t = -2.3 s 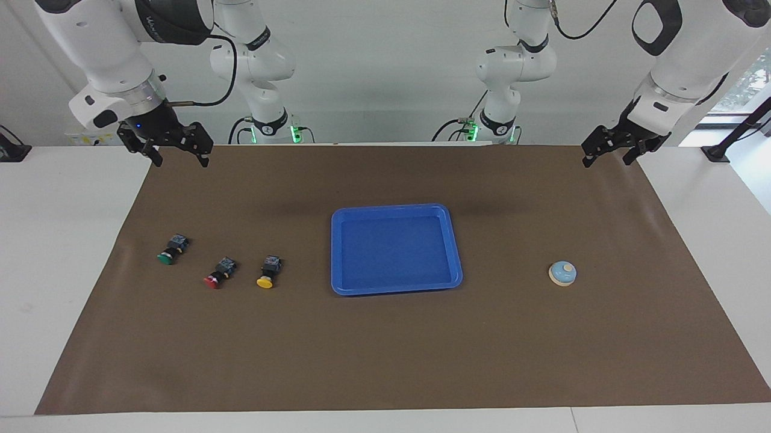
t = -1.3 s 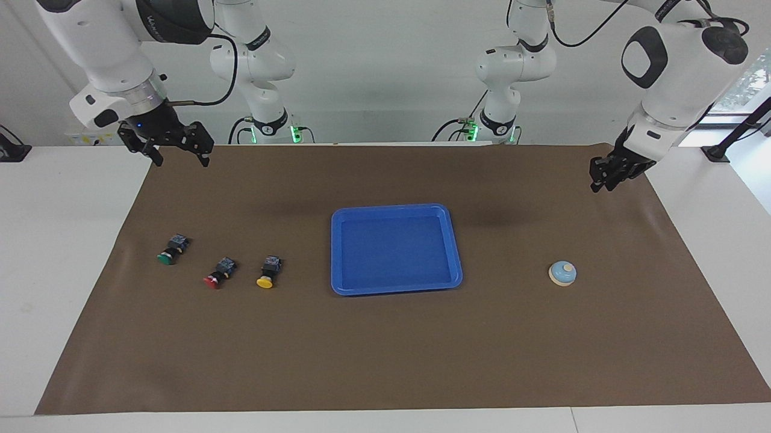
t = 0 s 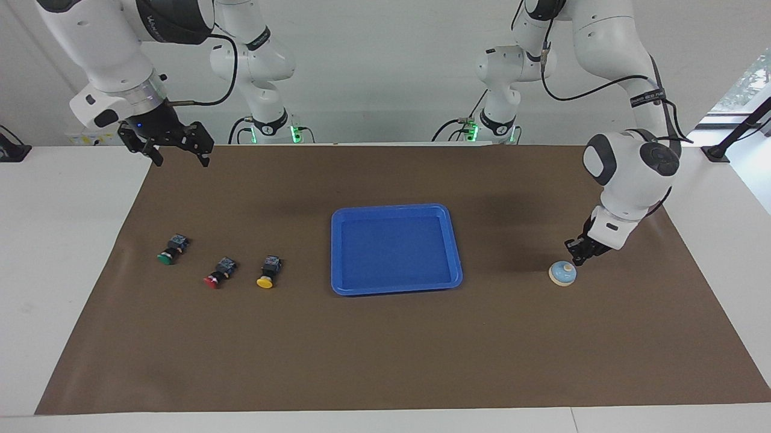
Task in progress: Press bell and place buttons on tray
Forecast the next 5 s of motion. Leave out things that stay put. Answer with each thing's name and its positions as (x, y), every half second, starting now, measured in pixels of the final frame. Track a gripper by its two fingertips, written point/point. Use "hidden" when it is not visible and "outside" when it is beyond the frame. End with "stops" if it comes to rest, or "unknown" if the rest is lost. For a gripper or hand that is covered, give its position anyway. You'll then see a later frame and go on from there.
robot's left gripper: (581, 262)/(581, 262) (576, 269)/(576, 269) (574, 269)/(574, 269) (604, 219)/(608, 218) (600, 160)/(632, 155) (592, 152)/(628, 146) (588, 156)/(624, 152) stops
robot's right gripper: (161, 162)/(205, 163) (161, 162)/(205, 163) (161, 162)/(205, 163) (161, 162)/(205, 163) (162, 162)/(205, 163) (169, 166)/(212, 167) (214, 199)/(252, 202) (242, 239)/(276, 243) (250, 257)/(282, 261) (254, 266)/(283, 269) (263, 269)/(277, 271)

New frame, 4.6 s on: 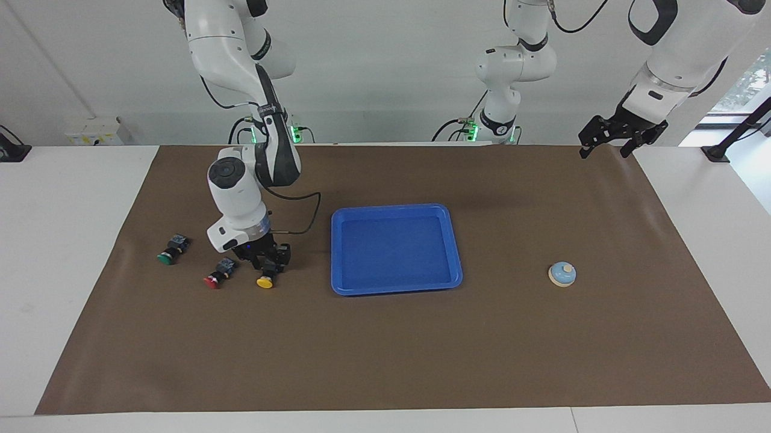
yellow push button: (269, 272) (275, 270) (320, 254) (365, 247) (364, 253) stops
robot's right gripper: (257, 267)/(281, 270) (263, 269)/(277, 271) (309, 251)/(324, 252) (363, 242)/(377, 243) (359, 250)/(373, 251) (346, 248)/(368, 250) (278, 232)/(311, 240) (220, 239)/(250, 250) (211, 254)/(238, 266) (212, 264)/(239, 276) (220, 270)/(231, 276)

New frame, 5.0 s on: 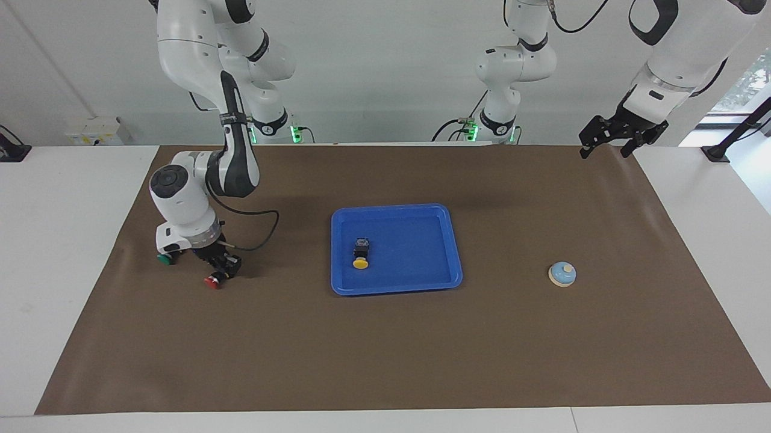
red push button: (219, 273) (240, 265) (345, 237) (384, 238) (392, 245) stops
robot's right gripper: (220, 270)/(232, 275) (238, 260)/(252, 265) (338, 233)/(353, 235) (387, 232)/(402, 231) (385, 244)/(399, 242) (383, 246)/(398, 244) (373, 236)/(405, 233) (300, 221)/(336, 226) (205, 229)/(240, 239) (162, 237)/(192, 247) (154, 238)/(182, 248)

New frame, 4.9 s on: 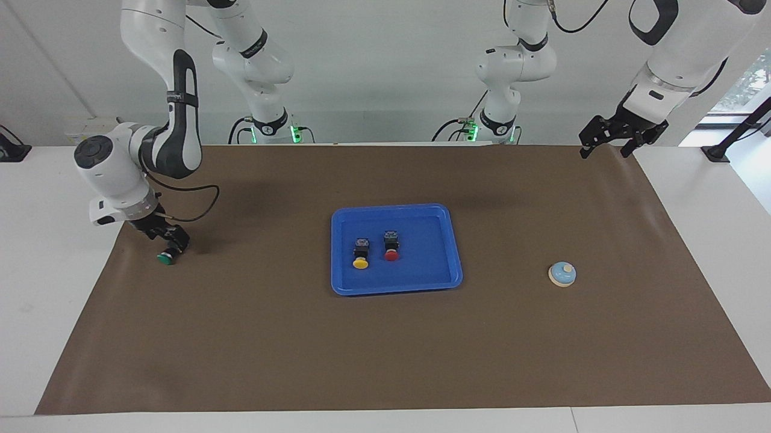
green push button: (172, 250) (172, 250) (173, 251) (190, 249) (255, 240) (356, 217) (400, 221) (424, 231) (420, 236) stops
robot's right gripper: (154, 238)/(182, 248) (160, 240)/(188, 250) (172, 244)/(185, 248) (182, 242)/(195, 245) (253, 231)/(268, 234) (350, 210)/(365, 210) (412, 221)/(426, 221) (417, 228)/(430, 226) (412, 235)/(425, 233) (398, 230)/(429, 228) (342, 228)/(377, 232)

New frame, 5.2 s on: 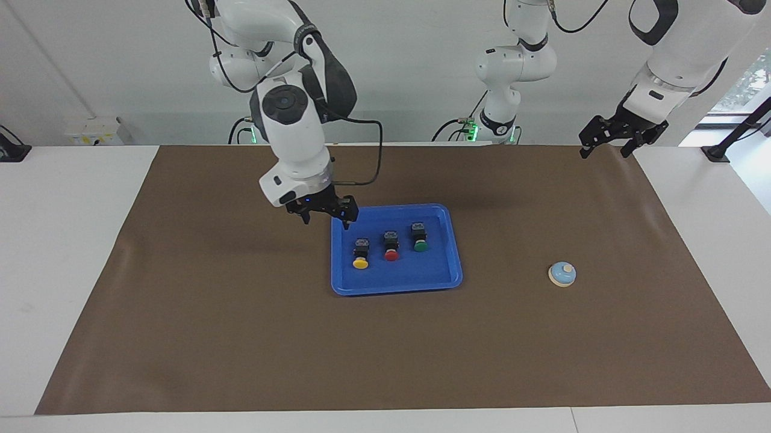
robot's left gripper: (588, 154)/(625, 152) (588, 154)/(625, 152) (588, 154)/(625, 152) (588, 154)/(625, 152) (588, 154)/(625, 152) (588, 154)/(625, 152) (588, 156)/(625, 155) (601, 189)/(606, 189) (587, 250)/(587, 250) (583, 261)/(583, 261) (579, 263)/(579, 263)
robot's right gripper: (313, 222)/(349, 227) (222, 215)/(260, 216) (171, 170)/(212, 169) (153, 142)/(196, 143) stops

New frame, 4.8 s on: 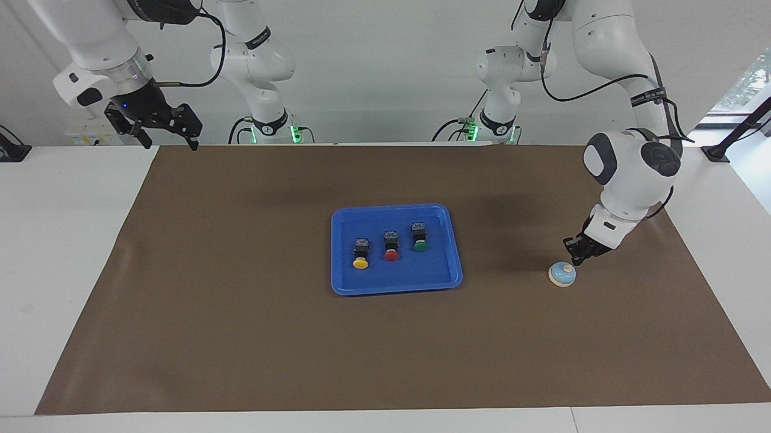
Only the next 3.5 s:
robot's left gripper: (579, 262)/(579, 262) (576, 269)/(577, 269) (574, 273)/(575, 273) (592, 242)/(593, 242) (608, 179)/(629, 176) (599, 151)/(637, 148) (593, 162)/(631, 159) (585, 156)/(623, 154)

